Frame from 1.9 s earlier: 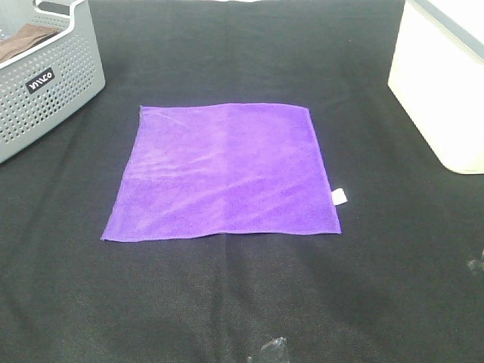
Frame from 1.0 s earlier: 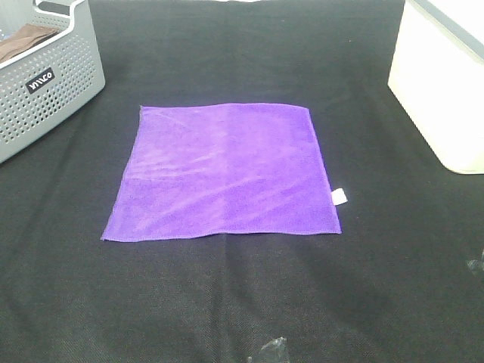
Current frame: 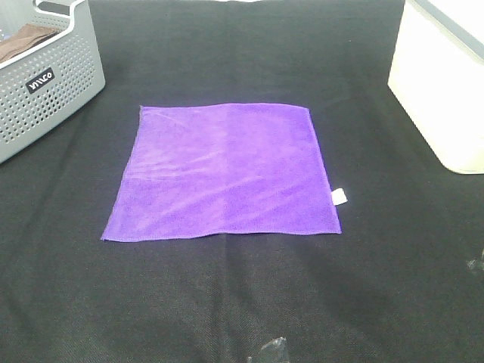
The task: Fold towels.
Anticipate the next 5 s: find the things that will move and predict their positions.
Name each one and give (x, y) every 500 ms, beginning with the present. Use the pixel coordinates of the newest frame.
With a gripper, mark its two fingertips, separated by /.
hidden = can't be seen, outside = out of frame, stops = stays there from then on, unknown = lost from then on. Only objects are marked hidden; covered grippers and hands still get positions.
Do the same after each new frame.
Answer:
left gripper: outside outside outside outside outside outside (42, 139)/(0, 157) (64, 156)/(20, 175) (93, 178)/(46, 198) (122, 200)/(72, 220) (136, 206)/(91, 220)
right gripper: outside outside outside outside outside (371, 155)/(442, 160) (369, 124)/(426, 145) (360, 135)/(411, 161) (348, 163)/(397, 189) (335, 190)/(383, 215) (316, 195)/(360, 212)

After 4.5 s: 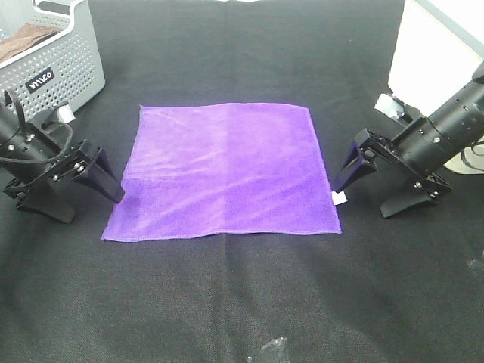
purple towel: (225, 172) (225, 172) (225, 172) (225, 171) (225, 172) (223, 177) (217, 173) (214, 155) (220, 147) stops
left gripper: (121, 200)/(71, 220) (135, 206)/(89, 220) (149, 212)/(108, 220) (155, 219)/(130, 221) (146, 226)/(141, 226) (134, 236)/(129, 235) (112, 208)/(107, 208) (127, 137)/(123, 137) (151, 127)/(146, 127) (158, 134)/(152, 134) (162, 137)/(142, 138)
right gripper: (337, 190)/(384, 216) (318, 195)/(361, 212) (299, 200)/(339, 209) (291, 208)/(316, 209) (308, 218)/(312, 216) (312, 212)/(316, 211) (311, 186)/(317, 185) (303, 132)/(308, 131) (302, 121)/(307, 120) (302, 133)/(307, 133) (301, 135)/(315, 136)

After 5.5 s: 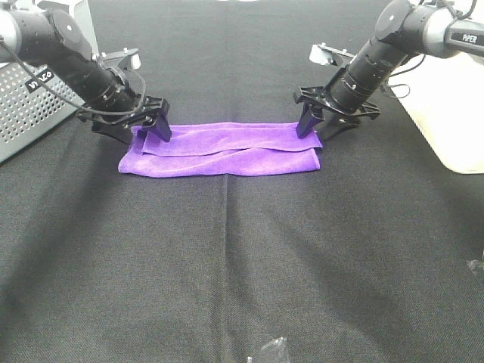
purple towel: (220, 150) (220, 150) (220, 150) (220, 150) (225, 150) (221, 150) (207, 151) (193, 151) (203, 151) (212, 150) (216, 150)
left gripper: (167, 140)/(132, 142) (157, 142)/(122, 148) (148, 144)/(112, 154) (158, 142)/(122, 154) (169, 149)/(148, 154) (168, 154)/(163, 152) (165, 142)/(160, 142) (166, 131)/(160, 131) (216, 119)/(194, 122) (267, 108)/(228, 114) (265, 85)/(227, 99)
right gripper: (300, 136)/(324, 140) (304, 123)/(332, 127) (308, 109)/(341, 115) (310, 104)/(345, 110) (309, 104)/(346, 110) (311, 93)/(348, 100) (316, 72)/(352, 79) (320, 51)/(356, 59) outside outside outside

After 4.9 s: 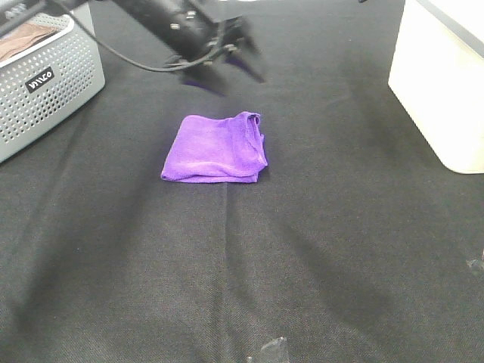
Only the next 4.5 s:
left gripper: (263, 81)/(225, 95) (275, 109)/(240, 126) (278, 119)/(244, 135) (243, 100)/(205, 106) (197, 61)/(150, 57) outside outside outside outside outside

